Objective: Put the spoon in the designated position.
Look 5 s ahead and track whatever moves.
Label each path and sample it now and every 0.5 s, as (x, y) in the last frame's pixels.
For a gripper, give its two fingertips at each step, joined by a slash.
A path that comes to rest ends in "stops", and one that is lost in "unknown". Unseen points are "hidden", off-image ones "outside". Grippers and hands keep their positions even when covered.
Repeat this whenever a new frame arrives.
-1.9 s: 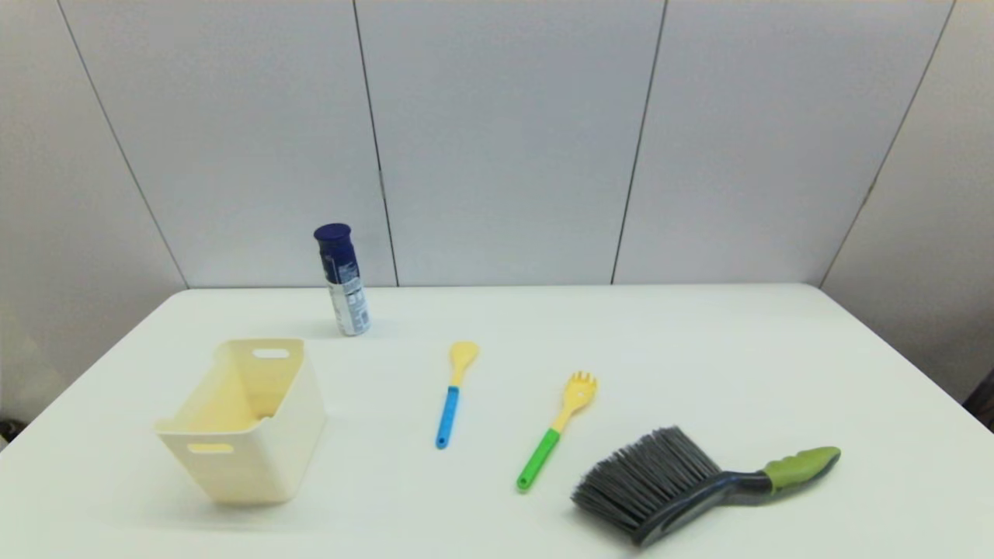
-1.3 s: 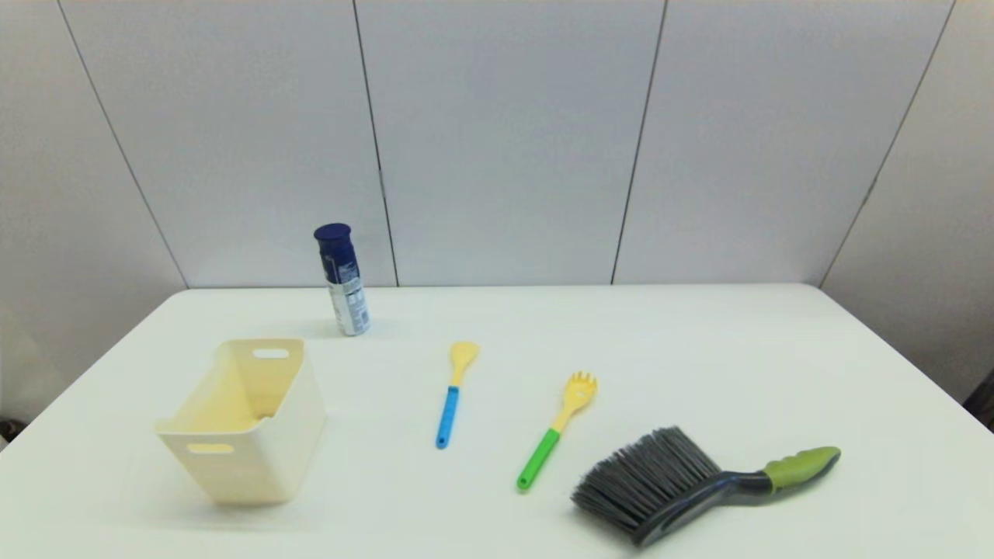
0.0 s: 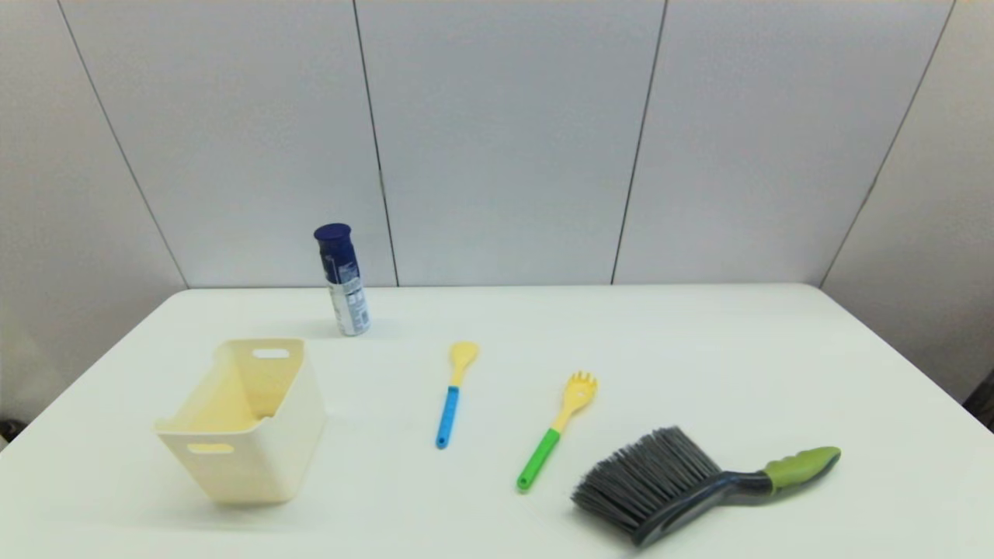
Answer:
robot's left gripper: outside outside/(8, 468) (158, 261)/(225, 328) (367, 291)/(430, 351) (416, 332)/(487, 366) (390, 371)/(466, 387) (410, 401)/(488, 405) (423, 405)/(498, 410) (420, 396)/(492, 409) stops

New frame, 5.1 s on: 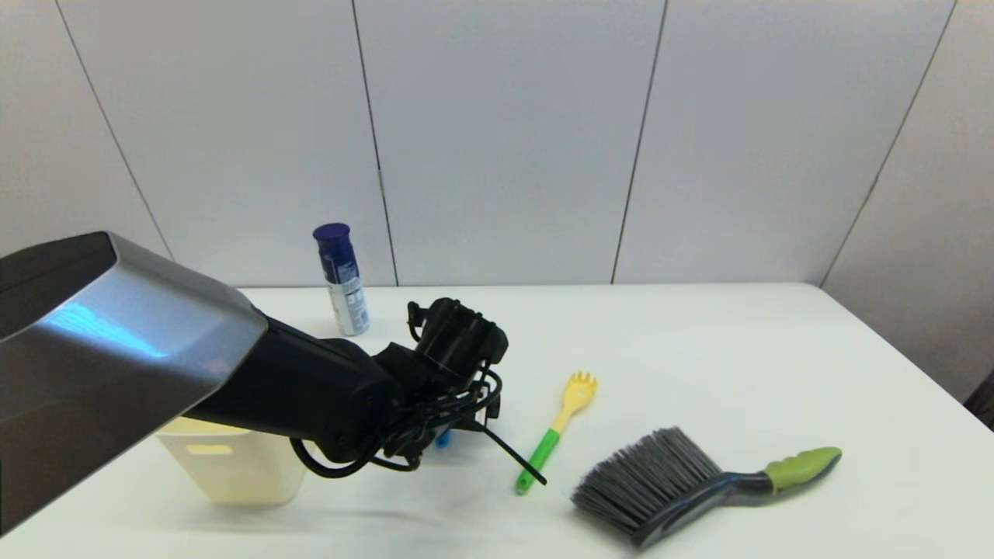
yellow spoon with blue handle: (455, 391) (455, 391) (453, 392) (452, 370) (404, 284) (199, 230) (142, 272) (149, 323) (162, 373) (175, 422) (174, 432)
robot's left gripper: (424, 389)/(495, 402) (424, 383)/(477, 395) (449, 389)/(457, 390) (458, 380)/(466, 381) (417, 282)/(426, 282) (193, 217)/(205, 217) (123, 266)/(135, 267) (156, 321)/(165, 320) (187, 388)/(194, 387) (193, 420)/(201, 419) (192, 428)/(199, 427)

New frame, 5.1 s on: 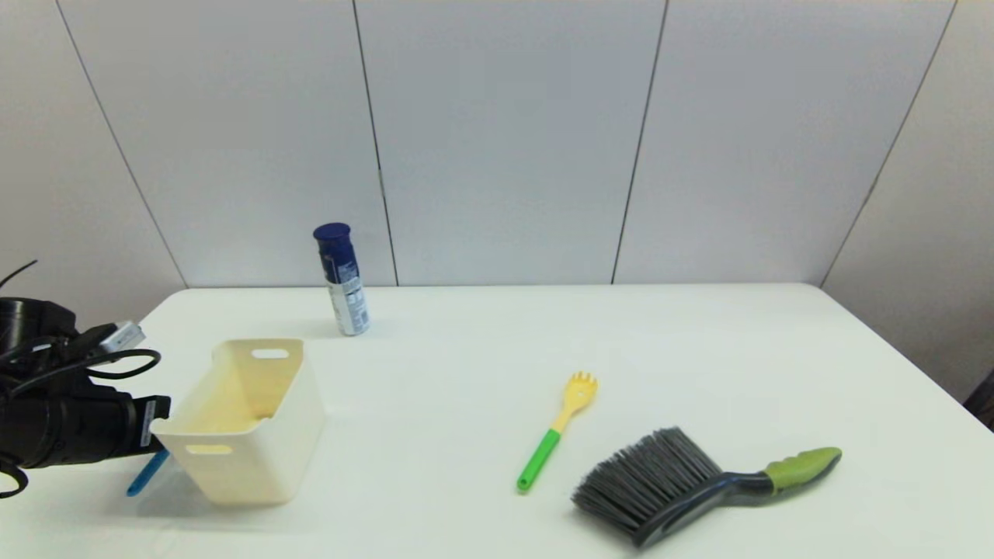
robot's left gripper: (190, 429)/(200, 428) (166, 424)/(213, 418) (68, 400)/(150, 391) (1, 336)/(107, 340) outside/(65, 392) outside/(40, 538) outside outside outside stops

